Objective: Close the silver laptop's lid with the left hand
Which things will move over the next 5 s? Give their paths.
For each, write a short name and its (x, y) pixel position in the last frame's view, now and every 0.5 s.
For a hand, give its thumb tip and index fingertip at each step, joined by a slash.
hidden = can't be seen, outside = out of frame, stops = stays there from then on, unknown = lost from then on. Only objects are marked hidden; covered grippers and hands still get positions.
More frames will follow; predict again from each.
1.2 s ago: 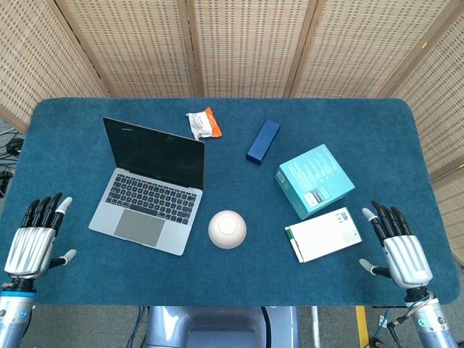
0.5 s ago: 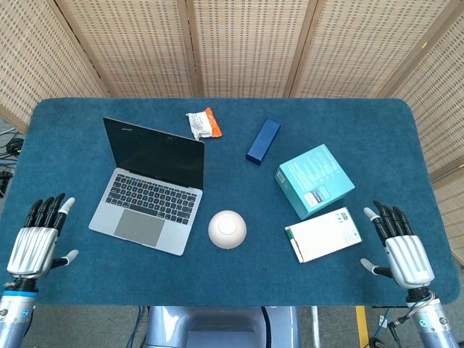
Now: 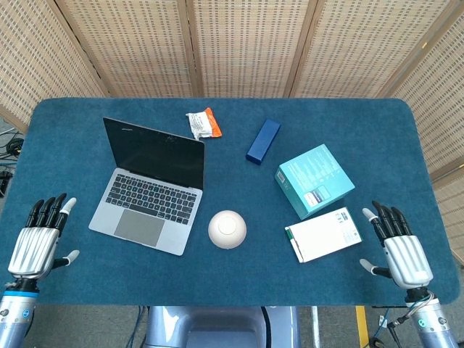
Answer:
silver laptop: (150, 186) (150, 186) (150, 186) (150, 186) (150, 186) (150, 186) (150, 186) (150, 186) (150, 189) (148, 196) (146, 202)
left robot hand: (78, 252)/(75, 199) (85, 233)/(89, 189) (101, 201)/(117, 165) (126, 172)/(146, 140) (153, 145)/(174, 116) (164, 139)/(181, 112) (173, 146)/(189, 120) (171, 150)/(189, 124) (168, 156)/(186, 133) (160, 168)/(180, 146) (153, 179)/(175, 157)
right robot hand: (361, 261)/(364, 210) (361, 261)/(363, 210) (361, 259)/(364, 209) (364, 257)/(368, 207) (368, 254)/(374, 204) (366, 254)/(373, 204) (365, 254)/(371, 205) (364, 256)/(369, 207) (364, 256)/(368, 206) (361, 258)/(365, 208) (360, 259)/(363, 208)

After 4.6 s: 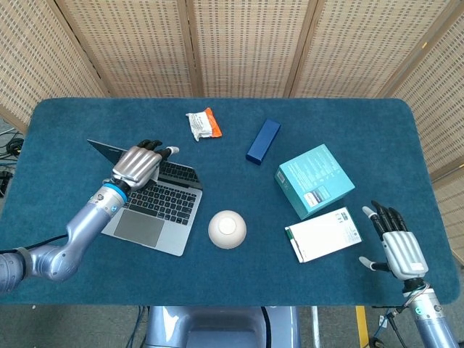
silver laptop: (147, 198) (146, 203) (144, 208) (144, 210) stops
left robot hand: (157, 172)/(178, 150) (152, 182)/(174, 160) (146, 194)/(170, 172) (143, 207)/(167, 187) (141, 220)/(166, 201) (141, 231)/(164, 214) (144, 239)/(163, 221) (145, 244)/(163, 226) (143, 244)/(164, 220) (138, 234)/(158, 187) (113, 235)/(117, 182)

